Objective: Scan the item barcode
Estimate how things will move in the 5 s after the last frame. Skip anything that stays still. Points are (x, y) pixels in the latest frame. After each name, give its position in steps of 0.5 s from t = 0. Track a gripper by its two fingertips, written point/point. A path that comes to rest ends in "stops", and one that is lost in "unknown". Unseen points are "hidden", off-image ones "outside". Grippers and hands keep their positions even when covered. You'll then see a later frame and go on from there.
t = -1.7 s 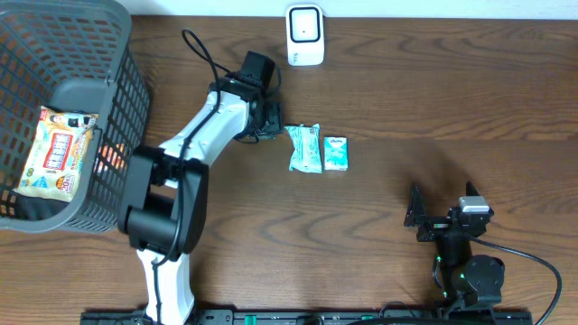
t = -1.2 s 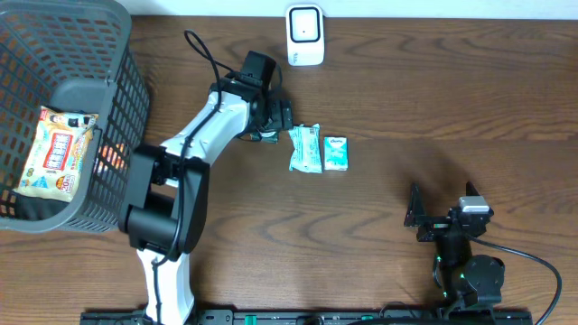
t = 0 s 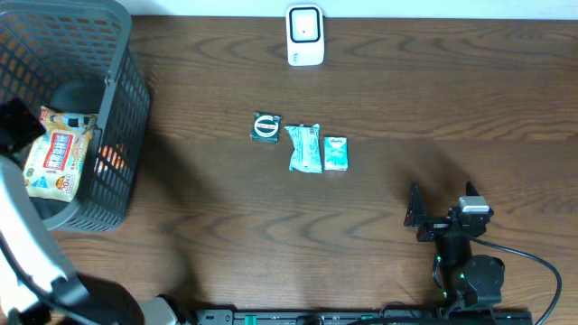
yellow snack bag: (58, 153) (58, 153) (58, 153) (58, 153) (58, 153) (58, 153) (53, 137) (40, 94) (28, 52) (151, 51) (225, 81)
robot's left gripper: outside/(26, 123) (15, 161)/(60, 150) (29, 171)/(73, 168) (47, 162)/(89, 164) (37, 168)/(78, 171) (36, 167)/(69, 167) (51, 165)/(53, 165) outside outside (180, 67)/(182, 66) (219, 97)/(220, 97)

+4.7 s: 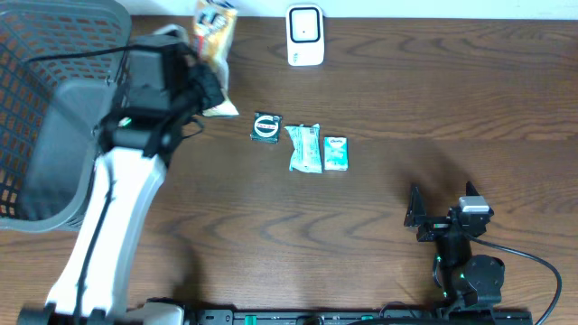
yellow snack bag: (212, 60) (233, 95) (240, 107) stops
small orange pack: hidden (111, 157) (111, 157) (111, 157) (111, 157) (111, 157) (111, 157) (113, 159) (113, 159) (80, 136) (71, 96)
robot's left gripper: (211, 79)/(212, 78) (220, 104)/(225, 103) (205, 84)/(230, 77) (25, 63)/(64, 37) (13, 105)/(51, 63) (33, 121)/(63, 80) (76, 162)/(94, 122) (95, 177)/(108, 139) (103, 169)/(109, 149) (76, 141)/(77, 137) (18, 97)/(18, 91)

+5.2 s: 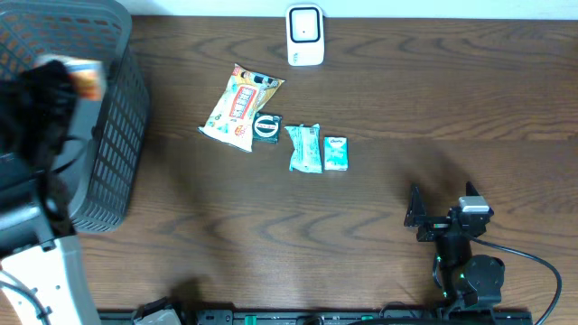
small orange pack: (79, 79) (236, 102) (269, 135) (269, 146) hidden hidden (265, 144) stops
robot's left gripper: (67, 71)/(70, 66) (248, 83)/(254, 82) (258, 118)/(296, 118) (264, 134)/(304, 136) (251, 155)/(294, 156) (200, 173)/(246, 167) (187, 180)/(231, 170) stops
robot's right gripper: (414, 184)/(463, 183) (414, 184)/(463, 183) (414, 184)/(463, 183) (414, 184)/(463, 183) (414, 184)/(463, 183) (414, 184)/(463, 183) (414, 184)/(463, 183) (408, 183)/(451, 177) (418, 199)/(445, 172) (452, 204)/(486, 166) (395, 98)/(439, 81)

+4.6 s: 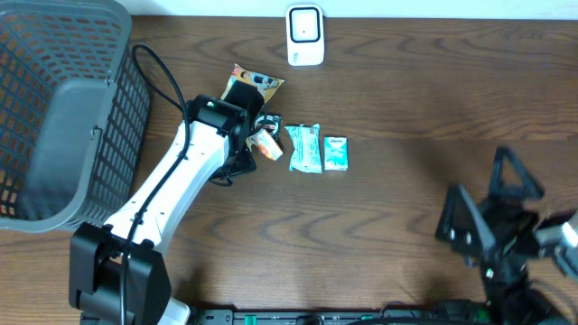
small teal tissue pack: (335, 153) (335, 153) (335, 153) (335, 153) (335, 153) (335, 153) (335, 154) (331, 157) (329, 152) (340, 155) (351, 172)
robot's right gripper: (455, 182)/(495, 147) (386, 103)/(429, 91) (363, 121)/(396, 127) (352, 135)/(371, 142) (341, 144)/(354, 149) (337, 143)/(351, 148) (333, 150)/(339, 152) (331, 160)/(331, 160) (333, 143)/(333, 143) (338, 150)/(338, 150) (356, 158)/(385, 172)

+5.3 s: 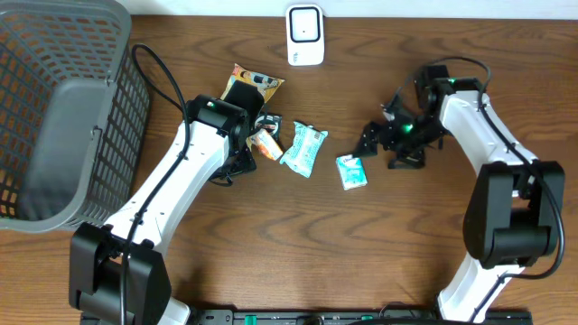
small teal tissue pack: (351, 172) (352, 172) (352, 172) (352, 172) (352, 172) (352, 172) (353, 172) (354, 172) (358, 172) (362, 172) (366, 173)
robot's right gripper: (351, 154)/(382, 165) (323, 177)/(357, 176) (328, 176)/(369, 173) (308, 165)/(342, 161) (329, 165)/(343, 164) (330, 171)/(351, 169) (337, 181)/(356, 178) (349, 178)/(349, 178) (319, 161)/(319, 161) (350, 176)/(351, 177) (386, 163)/(399, 171)

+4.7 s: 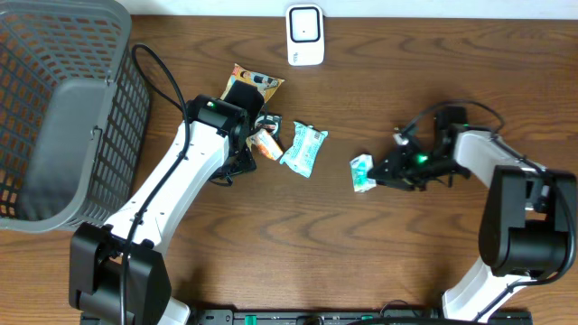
small teal tissue pack: (363, 172) (368, 173) (373, 174) (367, 177) (359, 180) (348, 161) (356, 149) (356, 149) (352, 151) (338, 158) (329, 162)
robot's right gripper: (370, 175)/(378, 180) (385, 161)/(395, 166) (376, 167)/(392, 173) (367, 174)/(374, 176) (359, 177)/(359, 177) (354, 154)/(354, 154) (359, 148)/(359, 148) (359, 148)/(359, 148) (355, 150)/(355, 150) (345, 154)/(345, 154) (325, 164)/(325, 164)

